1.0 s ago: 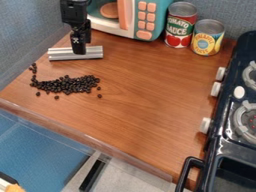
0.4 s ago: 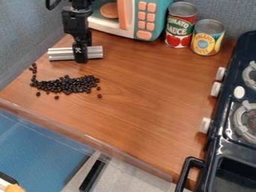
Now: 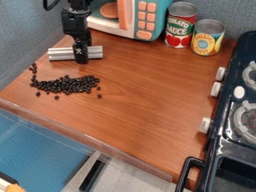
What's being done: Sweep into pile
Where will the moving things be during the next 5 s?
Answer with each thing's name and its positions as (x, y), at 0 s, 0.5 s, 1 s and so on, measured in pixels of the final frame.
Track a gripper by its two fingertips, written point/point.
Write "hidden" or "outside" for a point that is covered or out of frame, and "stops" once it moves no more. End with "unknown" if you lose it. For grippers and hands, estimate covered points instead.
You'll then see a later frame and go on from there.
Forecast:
silver metal bar: (76, 53) (76, 53) (75, 54) (72, 55) (65, 57) (57, 59) (53, 68) (52, 75) (53, 70) (56, 56) (59, 56)
black robot gripper: (82, 63)/(86, 50) (80, 62)/(84, 52) (79, 62)/(81, 54) (76, 62)/(78, 55) (69, 64)/(71, 57) (63, 66)/(64, 59) (59, 74)/(60, 67) (57, 82)/(59, 74) (58, 77)/(60, 70) (61, 63)/(63, 56) (64, 63)/(66, 56)

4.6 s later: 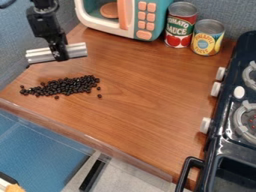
silver metal bar: (56, 53) (60, 57) (63, 60) (62, 57) (58, 57) (54, 63) (50, 68) (51, 67) (52, 63) (53, 58) (62, 56)
black robot gripper: (62, 61)/(64, 53) (65, 64)/(66, 56) (68, 67)/(69, 59) (66, 64)/(68, 57) (61, 64)/(64, 57) (58, 70)/(62, 63) (54, 76)/(58, 68) (55, 74)/(59, 67) (56, 70)/(60, 62) (57, 65)/(60, 58) (67, 63)/(69, 56)

